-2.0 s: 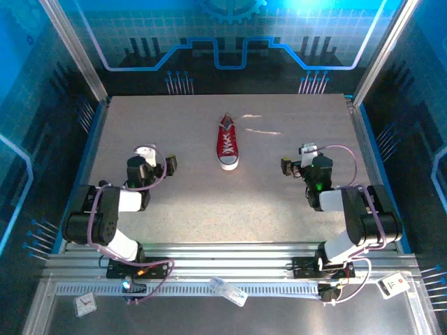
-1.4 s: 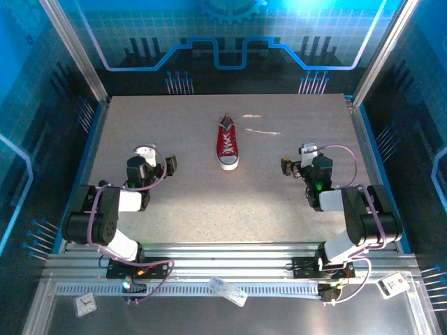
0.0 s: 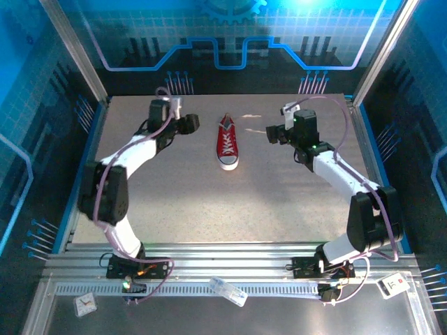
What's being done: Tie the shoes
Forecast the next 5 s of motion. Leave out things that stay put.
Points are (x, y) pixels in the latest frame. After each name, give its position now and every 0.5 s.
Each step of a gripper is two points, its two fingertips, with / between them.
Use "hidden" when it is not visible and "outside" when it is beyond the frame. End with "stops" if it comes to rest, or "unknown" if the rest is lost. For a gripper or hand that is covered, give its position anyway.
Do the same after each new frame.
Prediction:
red canvas sneaker: (228, 143) (228, 143) (235, 151) (241, 161) (238, 167) (231, 177) (229, 176) (230, 177) stops
white shoelace: (243, 130) (243, 130) (249, 139) (252, 154) (245, 166) (235, 183) (232, 182) (234, 183) stops
robot's left gripper: (184, 121)/(197, 120) (223, 126)/(236, 125) (238, 147)/(251, 152) (223, 166)/(236, 173) (218, 180)/(229, 180) (214, 165)/(225, 164) (204, 185)/(214, 185) (209, 187)/(220, 187) (198, 198)/(207, 199) (210, 200)/(217, 201) (207, 190)/(218, 193)
robot's right gripper: (272, 127)/(295, 122) (269, 149)/(289, 144) (272, 128)/(291, 126) (246, 137)/(259, 135) (246, 159)/(258, 158) (236, 168)/(248, 167) (246, 175)/(260, 175) (251, 181)/(257, 181) (259, 178)/(259, 178) (254, 171)/(254, 171) (251, 165)/(251, 165)

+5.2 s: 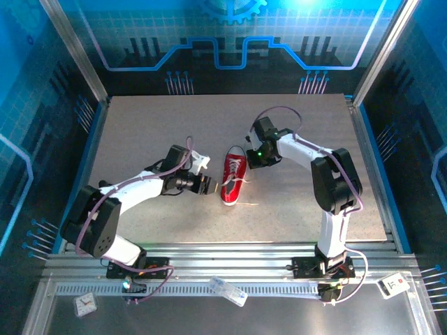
white shoelace: (236, 182) (236, 182) (236, 182) (234, 181) (236, 177) (238, 175) (237, 172) stops
robot's left gripper: (207, 183)/(216, 187) (214, 172)/(220, 181) (218, 186)/(219, 198) (217, 189)/(217, 189) (234, 173)/(234, 173) (238, 161)/(238, 161) (223, 142)/(226, 153) (209, 163)/(221, 159) (213, 172)/(219, 165) (218, 169)/(221, 166) (212, 159)/(212, 159)
robot's right gripper: (251, 165)/(251, 165) (253, 166)/(253, 166) (251, 166)/(251, 166) (253, 167)/(253, 167) (254, 163)/(254, 163) (251, 160)/(251, 160) (250, 160)/(250, 160) (247, 162)/(247, 162) (248, 162)/(248, 162) (246, 164)/(246, 164) (238, 154)/(238, 154)

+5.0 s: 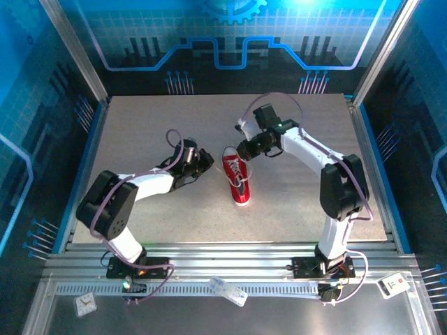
robot's left gripper: (212, 160)/(212, 160) (212, 163)/(212, 163) (227, 151)/(227, 151) (230, 160)/(230, 160) (234, 160)/(234, 160) (233, 158)/(237, 164) (227, 158)/(231, 167) (233, 160)/(235, 169) (233, 166)/(233, 169) stops
robot's right gripper: (238, 154)/(238, 154) (225, 167)/(229, 165) (242, 157)/(249, 155) (241, 167)/(249, 167) (241, 170)/(245, 170) (243, 168)/(243, 168) (242, 163)/(242, 163) stops

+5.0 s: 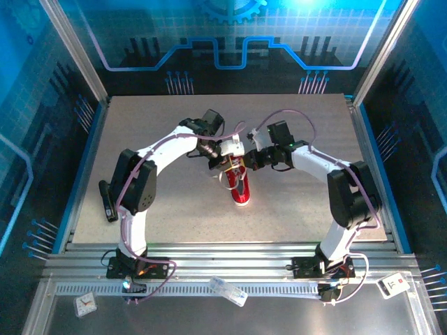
robot's left gripper: (230, 168)/(230, 168) (230, 174)/(230, 174) (226, 183)/(226, 183) (230, 181)/(230, 181) (232, 183)/(232, 183) (231, 182)/(231, 182) (232, 180)/(232, 180) (232, 173)/(233, 176) (217, 175)/(219, 184) (223, 188)/(225, 198) (222, 190)/(222, 190)
robot's right gripper: (242, 162)/(242, 162) (241, 165)/(241, 165) (252, 160)/(253, 159) (251, 170)/(257, 167) (240, 186)/(247, 181) (237, 186)/(245, 179) (243, 182)/(243, 182) (248, 182)/(248, 182) (254, 179)/(254, 178) (256, 180)/(256, 180) (261, 178)/(261, 178)

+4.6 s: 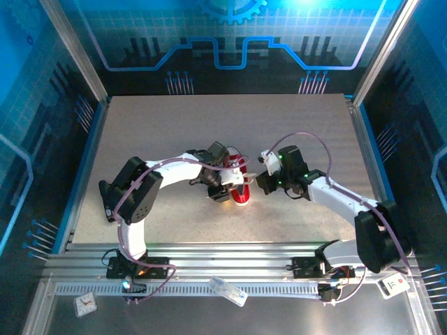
red canvas sneaker: (237, 176) (237, 176) (224, 183) (221, 184) (220, 186) stops
white shoelace: (235, 181) (235, 177) (218, 179) (212, 178) (213, 179) (213, 182) (213, 183) (213, 183) (214, 184) (216, 184) (218, 184)
robot's left gripper: (224, 188)/(227, 198) (218, 188)/(218, 188) (207, 182)/(207, 182) (202, 178)/(202, 178) (202, 179)/(202, 179) (205, 186)/(205, 186) (209, 185)/(209, 185) (207, 187)/(207, 187) (206, 189)/(206, 189) (206, 186)/(208, 189) (206, 188)/(209, 192)
robot's right gripper: (257, 179)/(257, 179) (264, 177)/(264, 177) (280, 172)/(280, 172) (245, 182)/(247, 181) (235, 181)/(236, 181) (233, 171)/(234, 171) (222, 185)/(227, 179) (213, 186)/(217, 180) (214, 184)/(216, 180) (221, 181)/(221, 181) (226, 184)/(226, 184)

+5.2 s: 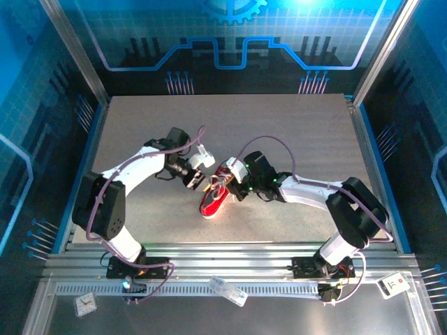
robot's left gripper: (204, 181)/(209, 187) (199, 179)/(205, 184) (201, 185)/(207, 187) (206, 190)/(206, 190) (193, 186)/(193, 186) (170, 175)/(170, 175) (151, 172)/(151, 172) (146, 172)/(146, 172) (142, 175)/(142, 175) (158, 178)/(158, 178) (201, 199)/(201, 199)
robot's right gripper: (227, 185)/(227, 185) (229, 187)/(229, 187) (229, 187)/(229, 187) (231, 186)/(231, 186) (244, 179)/(244, 179) (267, 179)/(268, 179) (274, 185)/(274, 185) (278, 186)/(278, 186) (278, 193)/(278, 193) (273, 194)/(273, 194) (237, 189)/(237, 189)

